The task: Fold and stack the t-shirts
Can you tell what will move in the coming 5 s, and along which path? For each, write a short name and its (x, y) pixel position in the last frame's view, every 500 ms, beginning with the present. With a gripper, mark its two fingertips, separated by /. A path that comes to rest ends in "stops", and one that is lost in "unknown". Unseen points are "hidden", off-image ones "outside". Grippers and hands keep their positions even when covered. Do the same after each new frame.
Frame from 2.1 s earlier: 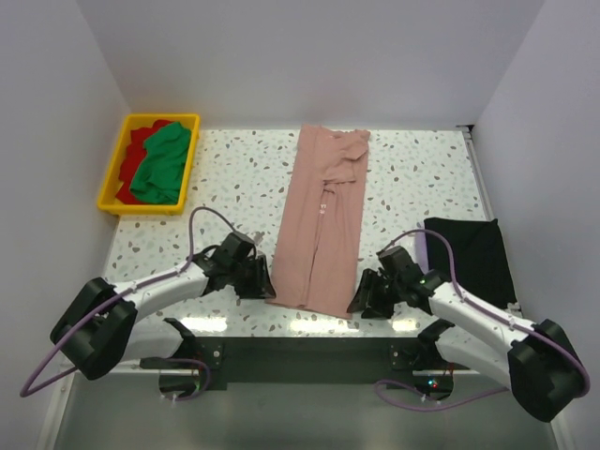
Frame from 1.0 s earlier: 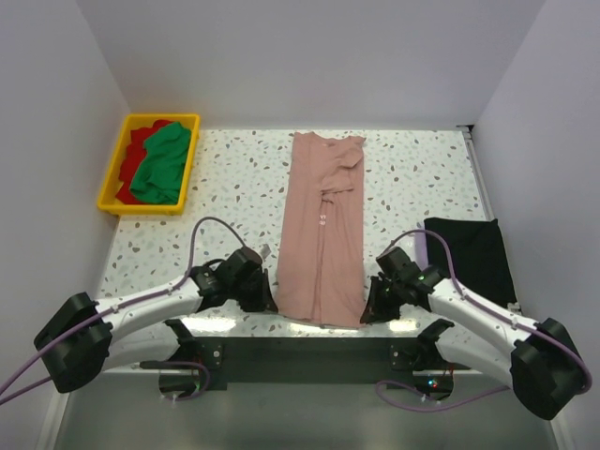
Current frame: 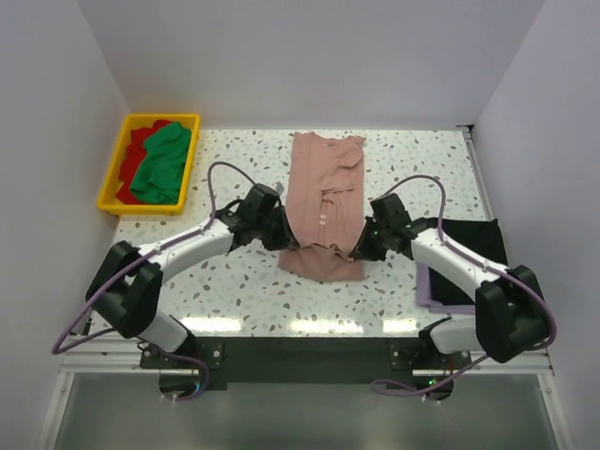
pink t-shirt: (324, 207) (324, 200) (324, 196) stops
robot's left gripper: (298, 246)/(298, 246) (303, 219)/(303, 219) (299, 201)/(299, 201) (299, 197)/(299, 197) (287, 190)/(298, 184) (298, 195)/(298, 195) (304, 189)/(304, 189) (296, 186)/(304, 184) (286, 178)/(295, 177) (288, 180)/(295, 180) (291, 186)/(293, 186)
robot's right gripper: (351, 255)/(352, 255) (347, 219)/(347, 219) (352, 207)/(352, 207) (352, 202)/(353, 203) (357, 190)/(363, 198) (340, 195)/(349, 198) (348, 191)/(362, 193) (351, 196)/(361, 197) (356, 194)/(358, 195) stops

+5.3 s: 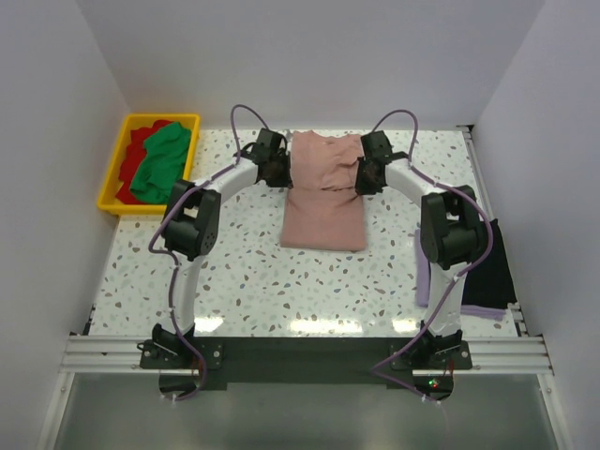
pink t-shirt: (324, 192) (324, 192) (324, 192) (324, 192) (325, 198) (326, 216) (326, 230) stops
robot's left gripper: (292, 186)/(292, 186) (291, 183)/(291, 183) (279, 181)/(288, 179) (298, 204)/(299, 204) (290, 231)/(290, 231) (288, 261)/(288, 261) (292, 244)/(293, 243) (289, 228)/(289, 228) (288, 226)/(292, 225) (265, 256)/(278, 253) (270, 283)/(281, 280)
robot's right gripper: (359, 192)/(361, 192) (359, 191)/(370, 194) (359, 185)/(372, 188) (340, 216)/(353, 218) (345, 232)/(358, 234) (348, 260)/(361, 262) (351, 254)/(364, 256) (351, 235)/(360, 237) (357, 228)/(365, 232) (365, 277)/(375, 281) (367, 295)/(376, 301)

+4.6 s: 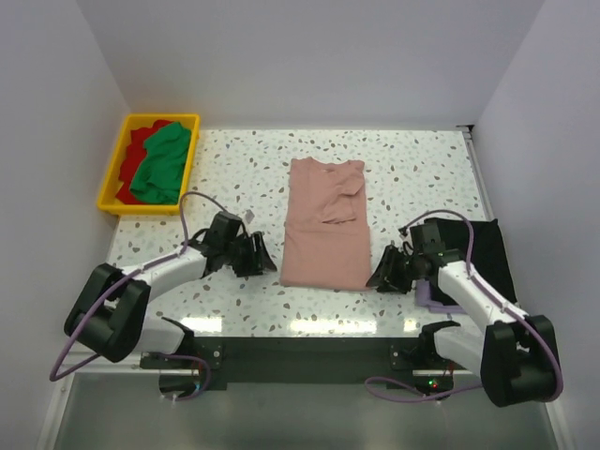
pink t-shirt: (326, 226) (326, 226) (326, 226) (326, 226) (326, 226) (327, 228) (325, 241) (326, 245) (326, 231) (323, 215) (325, 208)
robot's left gripper: (263, 271)/(276, 268) (272, 285)/(283, 281) (277, 287)/(286, 284) (279, 286)/(287, 282) (282, 282)/(289, 279) (289, 285)/(289, 285) (284, 303)/(284, 303) (282, 300)/(282, 300) (290, 240)/(290, 240) (292, 186)/(292, 186) (284, 177)/(293, 170)
robot's right gripper: (367, 284)/(376, 289) (366, 293)/(375, 299) (365, 288)/(374, 294) (363, 284)/(371, 291) (362, 281)/(368, 287) (366, 285)/(366, 285) (370, 296)/(370, 296) (375, 303)/(375, 303) (371, 250)/(371, 250) (357, 188)/(357, 188) (363, 181)/(363, 182)

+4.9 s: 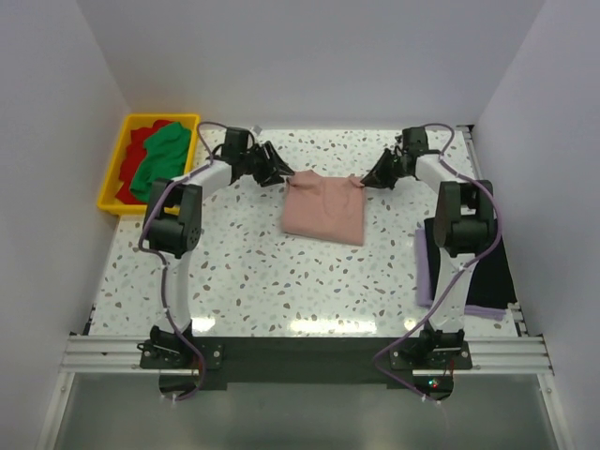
pink t-shirt: (324, 208) (331, 203) (331, 203) (331, 212) (332, 234) (332, 240) (332, 240) (332, 240) (331, 233) (336, 228) (337, 226)
robot's left gripper: (285, 180)/(294, 173) (282, 183)/(292, 174) (284, 206)/(296, 200) (300, 224)/(303, 223) (295, 253)/(302, 249) (289, 218)/(297, 215) (287, 220)/(295, 217) (292, 213)/(295, 212) (292, 201)/(292, 201) (292, 192)/(303, 187) (302, 198)/(303, 197)
robot's right gripper: (361, 183)/(362, 184) (373, 175)/(378, 182) (348, 179)/(364, 185) (334, 215)/(353, 216) (335, 255)/(356, 252) (353, 206)/(374, 209) (357, 210)/(373, 213) (362, 212)/(365, 213) (373, 208)/(374, 208) (379, 213)/(380, 213) (367, 183)/(378, 187)

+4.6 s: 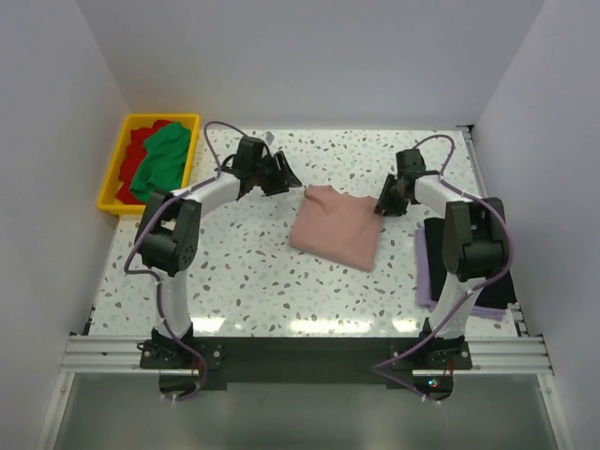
robot's left gripper: (290, 189)/(301, 184) (309, 207)/(309, 207) (298, 233)/(298, 233) (298, 233)/(298, 233) (298, 234)/(298, 234) (298, 234)/(298, 234) (297, 227)/(298, 227) (300, 207)/(305, 206) (316, 230)/(320, 230) stops
robot's right gripper: (376, 210)/(383, 213) (343, 179)/(354, 181) (311, 198)/(317, 201) (317, 186)/(323, 190) (298, 195)/(303, 198) (296, 182)/(301, 186) (323, 151)/(330, 157) (353, 203)/(371, 213) (360, 225)/(382, 235) (356, 222)/(375, 230) (365, 227)/(366, 227)

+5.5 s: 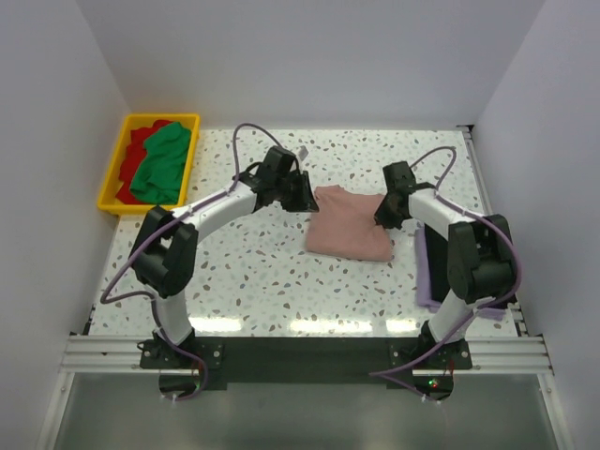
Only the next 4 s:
pink t-shirt: (349, 224) (388, 201) (435, 206) (455, 205) (458, 217) (459, 231) (459, 262) (459, 268) (459, 268)
robot's left gripper: (314, 210)/(318, 209) (313, 207)/(317, 207) (315, 205)/(318, 205) (315, 205)/(318, 205) (315, 205)/(318, 205) (312, 213)/(315, 213) (313, 224)/(317, 223) (297, 215)/(303, 215) (252, 213)/(262, 213)
robot's right gripper: (380, 224)/(381, 224) (418, 193)/(418, 193) (465, 197)/(465, 197) (479, 190)/(479, 190) (489, 180)/(490, 180) (491, 222)/(492, 223) (468, 248)/(497, 274) (410, 221)/(441, 240) (348, 225)/(379, 232)

